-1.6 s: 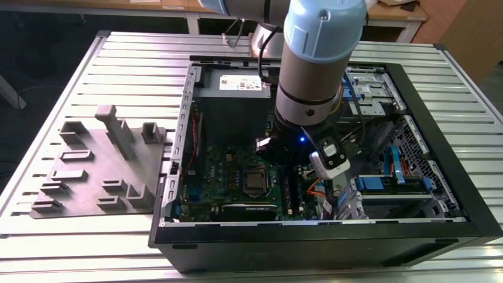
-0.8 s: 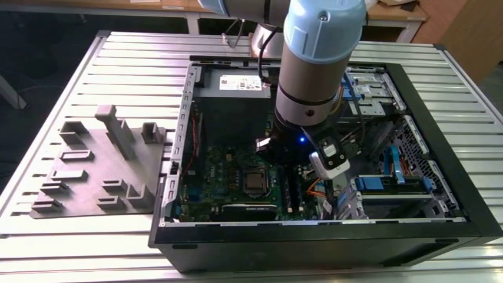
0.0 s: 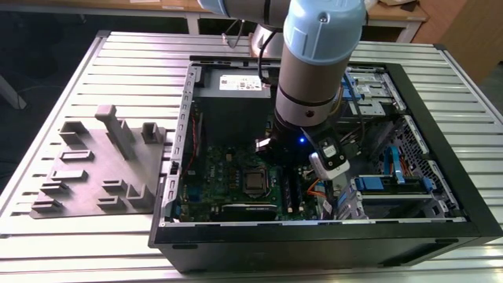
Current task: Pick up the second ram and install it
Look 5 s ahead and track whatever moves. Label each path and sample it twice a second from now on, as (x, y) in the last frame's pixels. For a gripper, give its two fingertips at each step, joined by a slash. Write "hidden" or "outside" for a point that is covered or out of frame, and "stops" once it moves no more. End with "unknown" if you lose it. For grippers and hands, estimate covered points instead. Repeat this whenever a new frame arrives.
gripper: (289, 172)/(286, 172) (289, 171)/(286, 171) (291, 165)/(288, 165) (292, 162)/(289, 162) (292, 161)/(289, 161) (292, 161)/(289, 161) (291, 161)/(291, 161) (291, 161)/(291, 161) (290, 159)/(290, 159) (290, 156)/(290, 156) (289, 153)/(289, 153)

